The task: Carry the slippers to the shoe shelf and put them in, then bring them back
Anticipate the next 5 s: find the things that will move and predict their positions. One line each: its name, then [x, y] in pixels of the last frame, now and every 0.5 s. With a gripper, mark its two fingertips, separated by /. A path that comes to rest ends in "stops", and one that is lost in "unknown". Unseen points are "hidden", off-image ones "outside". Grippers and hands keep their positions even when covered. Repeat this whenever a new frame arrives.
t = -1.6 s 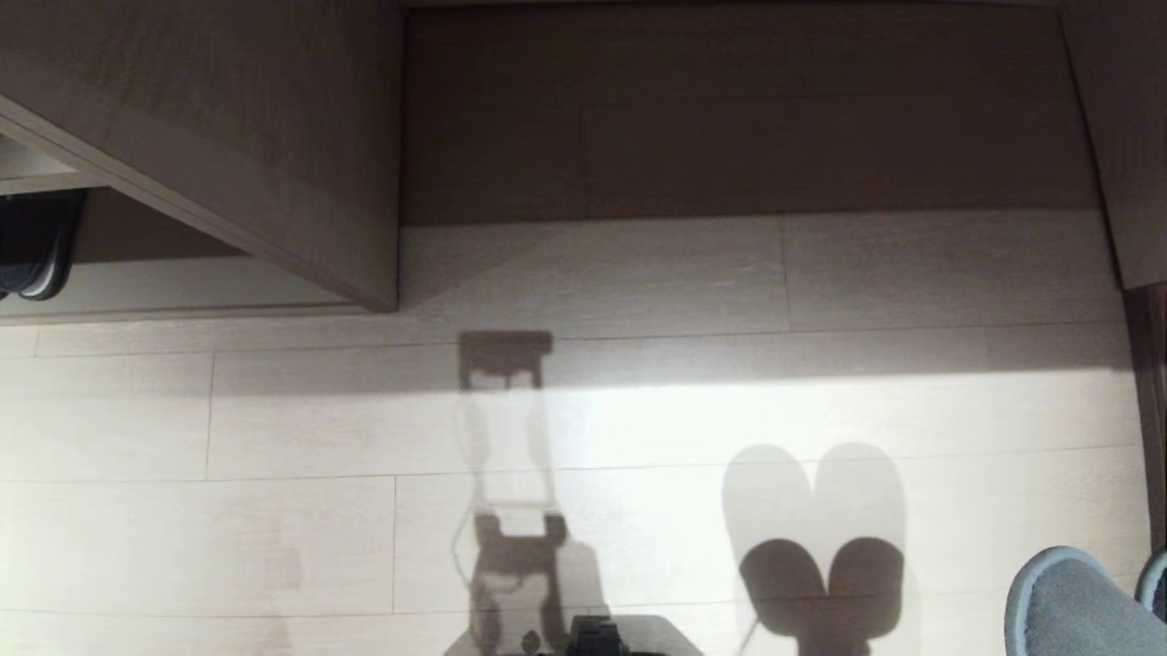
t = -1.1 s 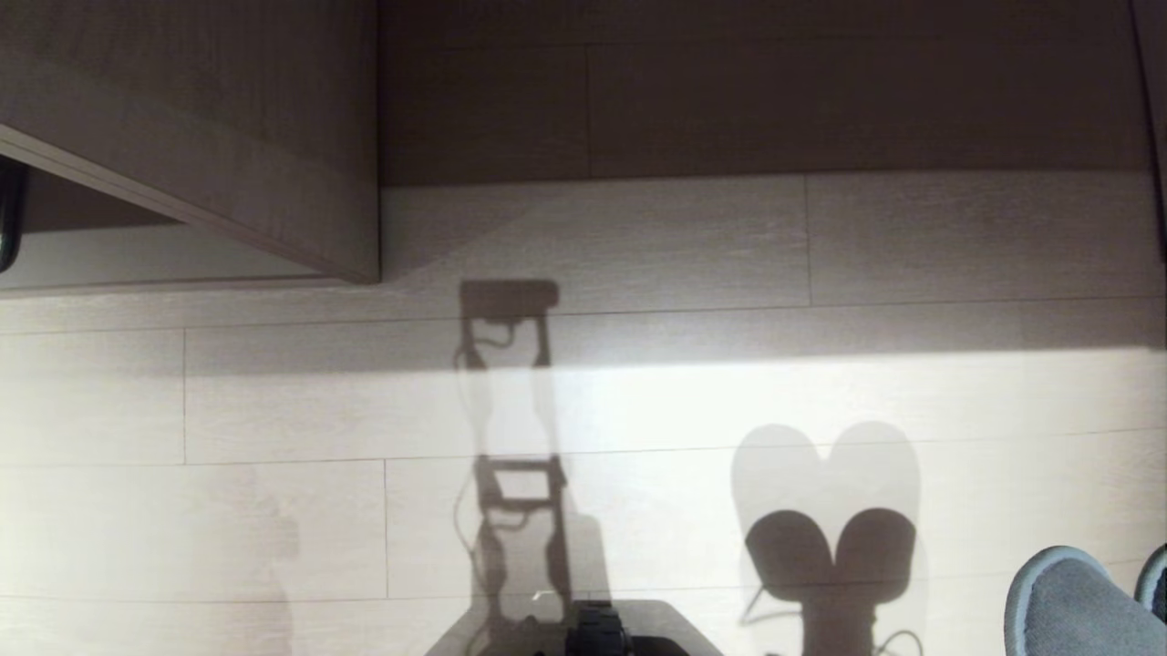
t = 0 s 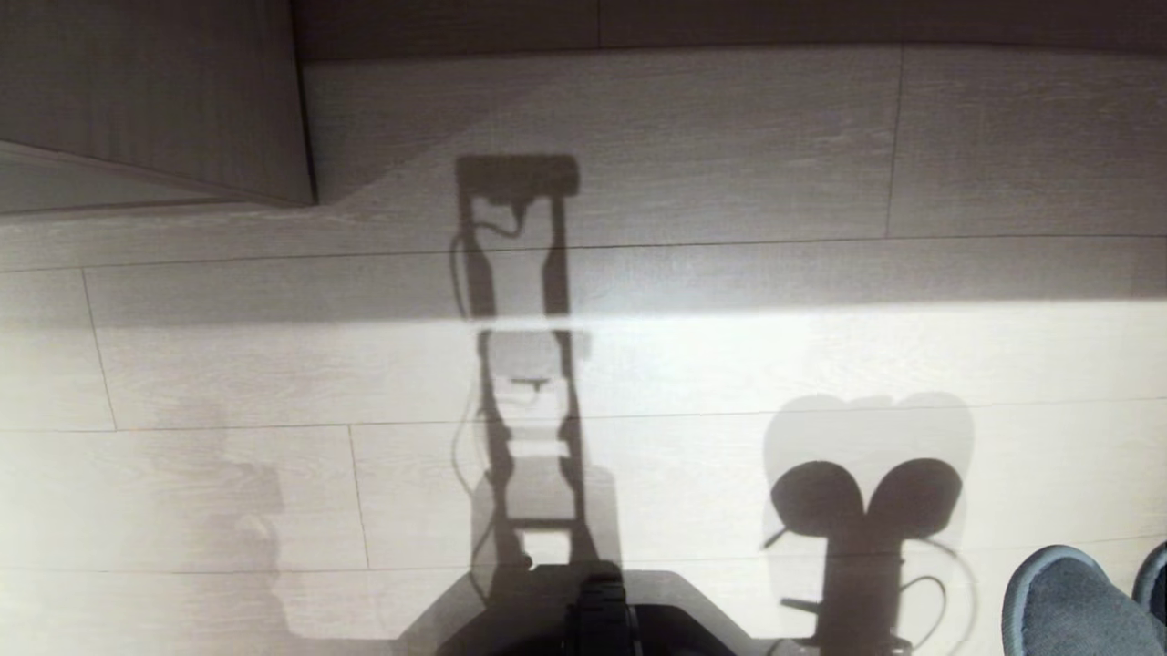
grey fabric slipper: [1092, 623] [1072, 514] [1053, 405] [1010, 320] [922, 286] [859, 283] [832, 315] [826, 349] [824, 367] [822, 384] [821, 407]
grey fabric slipper: [1156, 587] [1150, 477] [1144, 368] [1114, 291] [1036, 277] [987, 280] [978, 306] [981, 338] [981, 354] [977, 374] [968, 384]
robot's right gripper: outside outside outside [1046, 205]/[1051, 205] [946, 201]/[950, 201] [896, 236]/[936, 236] [871, 277]/[942, 274] [863, 313]/[945, 306] [860, 328]/[945, 319] [851, 344]/[934, 337] [844, 351]/[924, 336]

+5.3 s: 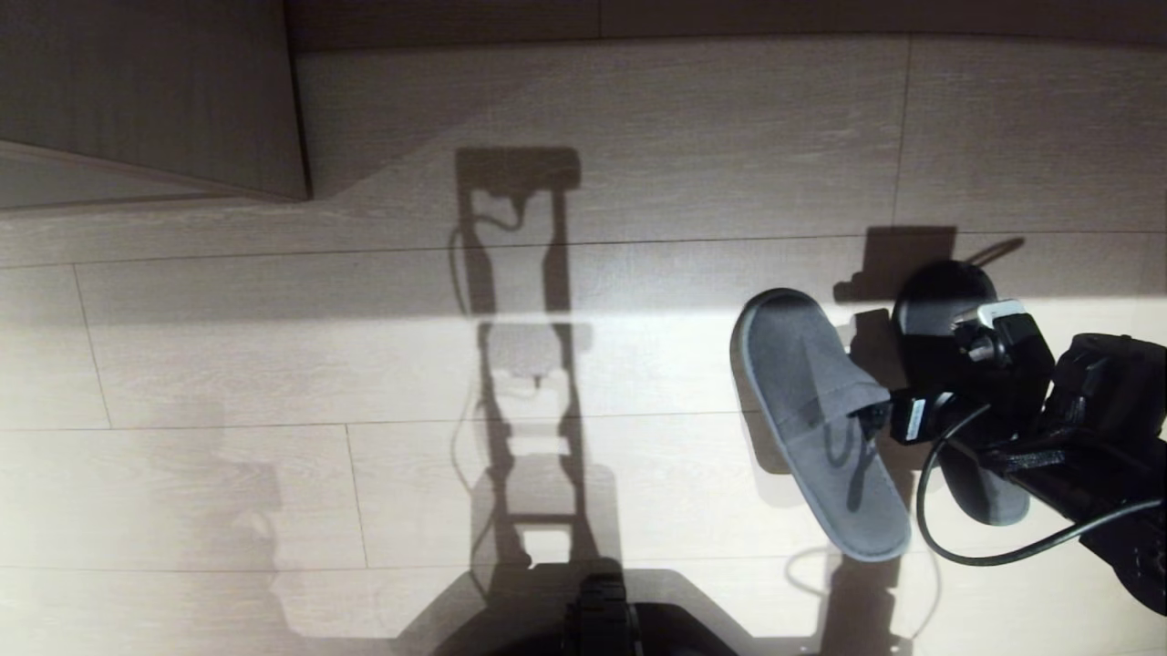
grey fabric slipper: [821, 419] [833, 372] [822, 340] [803, 351] stops
grey fabric slipper: [963, 390] [969, 347] [953, 331] [931, 359] [926, 363] [924, 363] [924, 363] [924, 363] [924, 363] [916, 354] [907, 340]
robot's right gripper: [846, 368]/[927, 353] [860, 334]/[947, 318] [856, 342]/[944, 321] [851, 387]/[937, 363] [861, 399]/[949, 383] [879, 419]/[974, 407] [904, 386]/[1004, 369] [987, 334]/[1019, 331] [1025, 400]/[1028, 399] [944, 368]/[947, 367] [911, 334]/[914, 334]

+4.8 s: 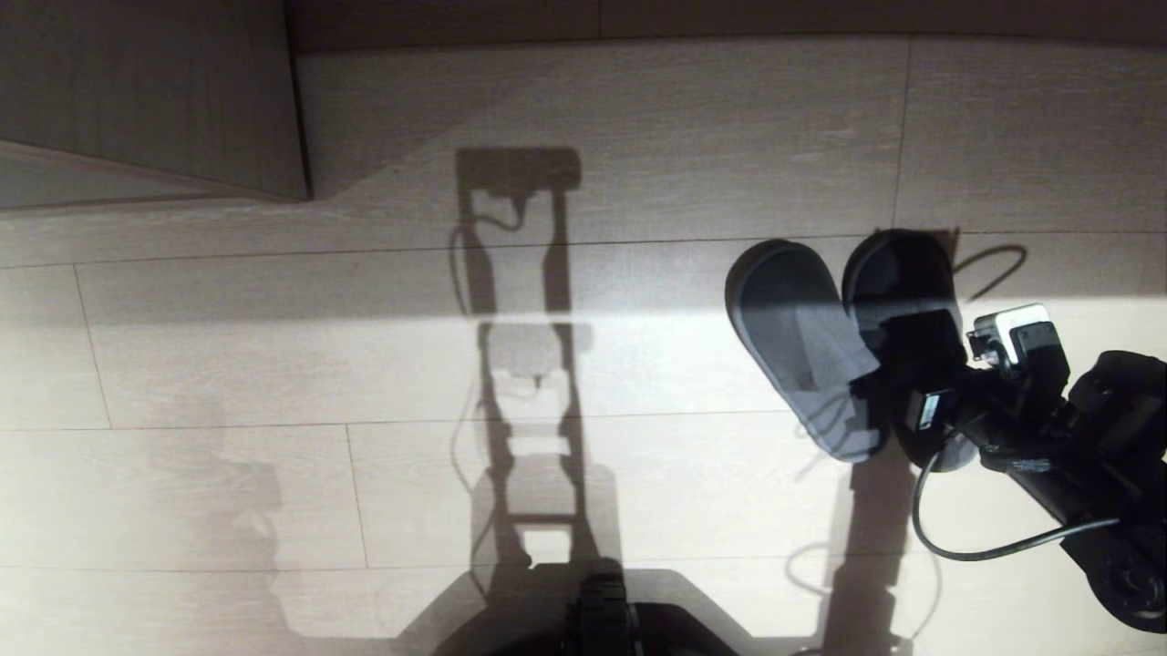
grey fabric slipper: [808, 348] [808, 348] [808, 348] [808, 348] [808, 348] [808, 348] [808, 348] [798, 356] [779, 375] [762, 397] [748, 417]
grey fabric slipper: [908, 346] [907, 330] [906, 326] [906, 326] [906, 326] [906, 326] [906, 326] [892, 336] [863, 357] [837, 378] [816, 400]
robot's right gripper: [917, 342]/[920, 342] [909, 316]/[911, 316] [922, 337]/[925, 336] [957, 377]/[960, 376] [1098, 376]/[1102, 375] outside outside outside stops

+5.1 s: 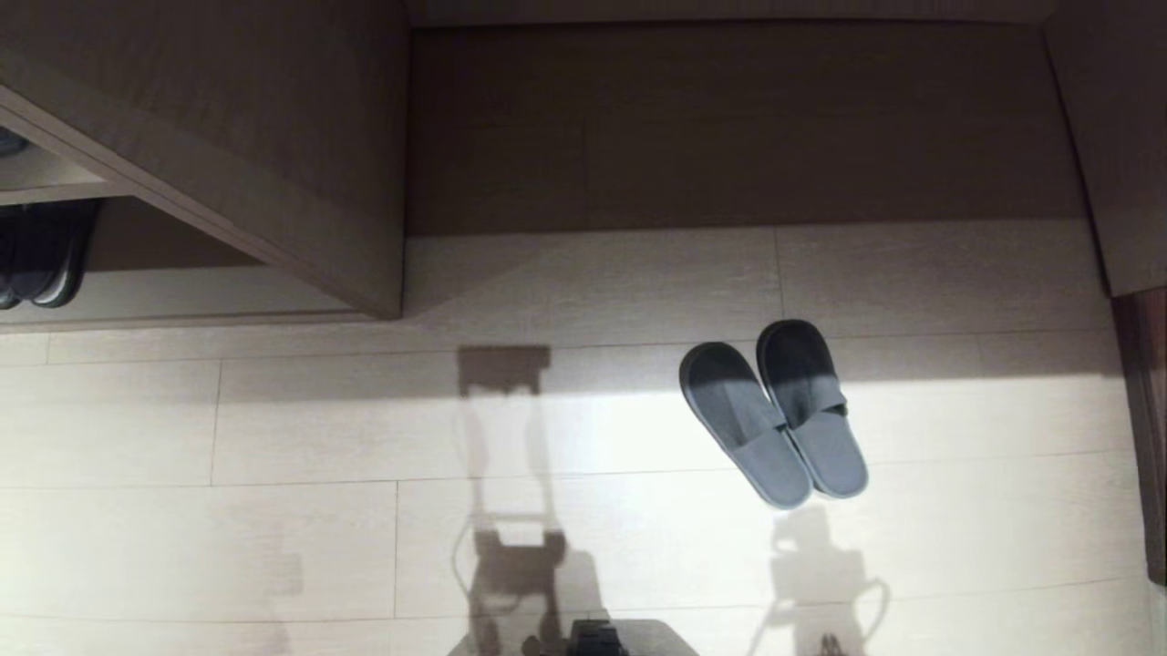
grey fabric slipper: [744, 423] [734, 444] [726, 466] [720, 490] [716, 514] [712, 539] [710, 564] [709, 590] [706, 616] [704, 632] [714, 633]
grey fabric slipper: [811, 406] [798, 430] [786, 454] [776, 476] [768, 500] [762, 524] [759, 549] [756, 576] [754, 602] [753, 619] [762, 621]

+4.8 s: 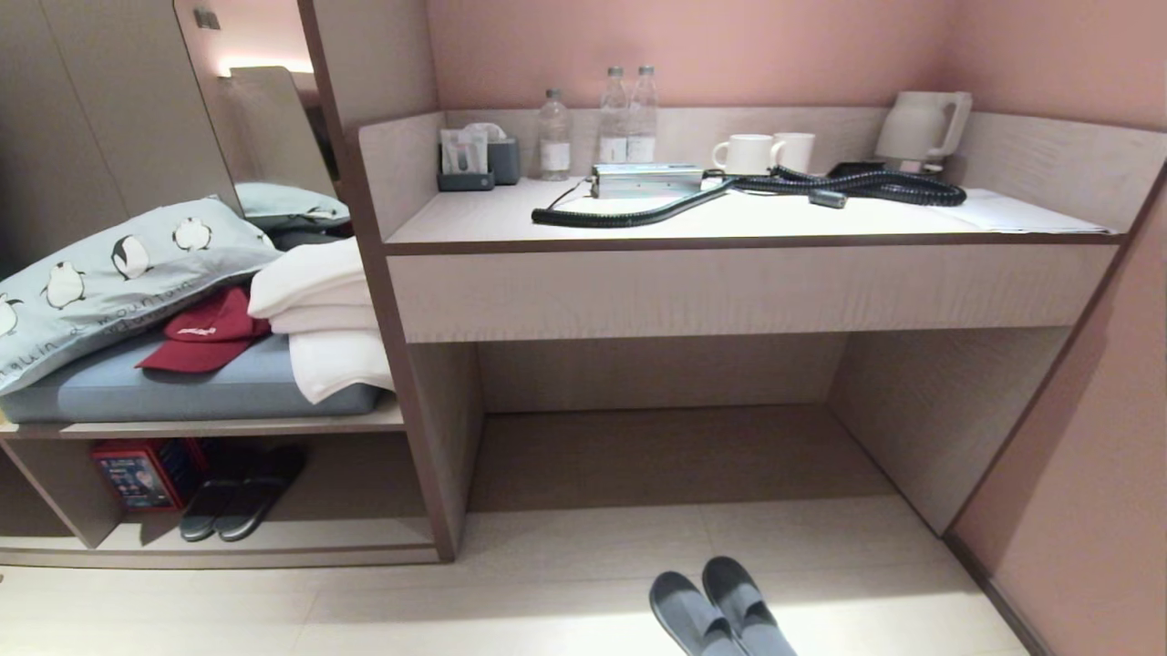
grey fabric slipper: [704, 634] [731, 632] [777, 629] [822, 626] [856, 619] [857, 602] [836, 564] [818, 530] [801, 498] [787, 470] [775, 448]
grey fabric slipper: [753, 621] [778, 619] [822, 616] [869, 613] [899, 606] [897, 590] [872, 553] [852, 519] [834, 489] [818, 463] [804, 440]

